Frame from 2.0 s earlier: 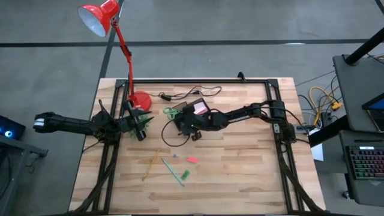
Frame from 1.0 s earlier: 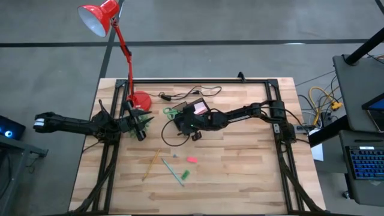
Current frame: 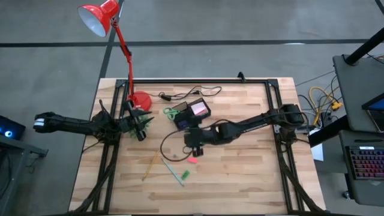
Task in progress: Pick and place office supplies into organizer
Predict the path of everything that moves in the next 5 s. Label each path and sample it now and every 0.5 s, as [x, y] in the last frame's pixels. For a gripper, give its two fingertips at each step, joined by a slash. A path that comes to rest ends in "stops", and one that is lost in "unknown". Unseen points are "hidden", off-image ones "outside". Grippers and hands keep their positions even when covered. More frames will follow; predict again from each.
robot's right gripper: [185, 137]/[184, 131] [193, 159]/[192, 154] [192, 163]/[191, 155] [191, 164]/[191, 156] [193, 161]/[193, 157] [193, 160]/[193, 158] [191, 158]/[191, 156] [187, 139]/[186, 138] [188, 122]/[188, 120] stops

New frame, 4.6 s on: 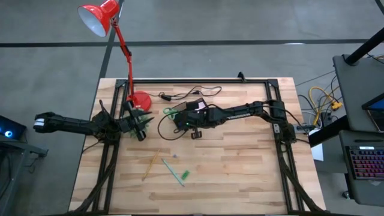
robot's right gripper: [188, 120]/[188, 118] [187, 121]/[187, 119] [187, 123]/[186, 118] [185, 123]/[184, 118] [184, 148]/[181, 143] [187, 171]/[182, 165] [188, 175]/[183, 168] [188, 180]/[182, 173] [187, 178]/[183, 173] [186, 174]/[183, 170] [186, 174]/[185, 172]

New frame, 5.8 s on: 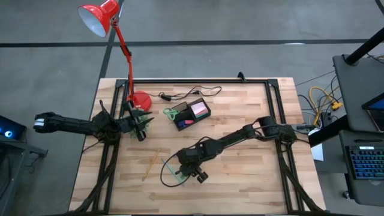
robot's right gripper: [187, 175]/[184, 171] [186, 177]/[183, 173] [185, 178]/[182, 175] [185, 177]/[184, 175] [187, 174]/[186, 173] [183, 154]/[182, 152] [182, 136]/[181, 135] [182, 128]/[181, 126] [183, 122]/[183, 121] stops

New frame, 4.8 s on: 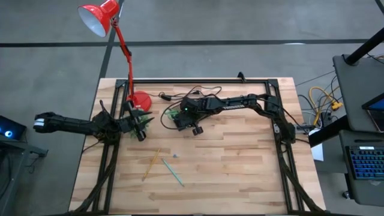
robot's left gripper: [152, 113]/[153, 117] [152, 113]/[153, 117] [152, 113]/[153, 117] [152, 113]/[153, 117] [152, 113]/[153, 117] [152, 114]/[153, 117] [152, 114]/[153, 117] [152, 114]/[153, 117] [147, 110]/[149, 114] [160, 114]/[162, 121] [173, 125]/[172, 132]
robot's right gripper: [185, 124]/[184, 123] [184, 123]/[184, 122] [185, 123]/[183, 119] [184, 124]/[183, 119] [181, 122]/[180, 119] [192, 117]/[192, 116] [214, 117]/[214, 116] [233, 113]/[233, 112] [239, 110]/[239, 109] [242, 106]/[242, 105] [241, 106]/[242, 105]

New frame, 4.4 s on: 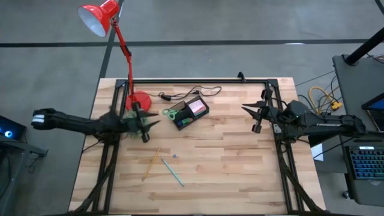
robot's left gripper: [157, 114]/[159, 119] [172, 122]/[172, 130] [174, 141]/[172, 147] [177, 152]/[174, 158] [178, 153]/[175, 159] [178, 153]/[175, 158] [177, 155]/[175, 159] [177, 157]/[176, 158] [177, 156]/[176, 157] [180, 151]/[179, 152] [183, 130]/[183, 131]

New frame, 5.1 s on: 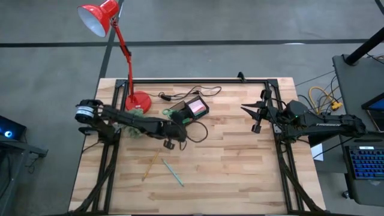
robot's left gripper: [183, 128]/[182, 129] [181, 121]/[181, 122] [181, 120]/[181, 122] [182, 120]/[181, 123] [185, 127]/[184, 129] [176, 148]/[175, 151] [172, 162]/[170, 165] [170, 163]/[168, 165] stops

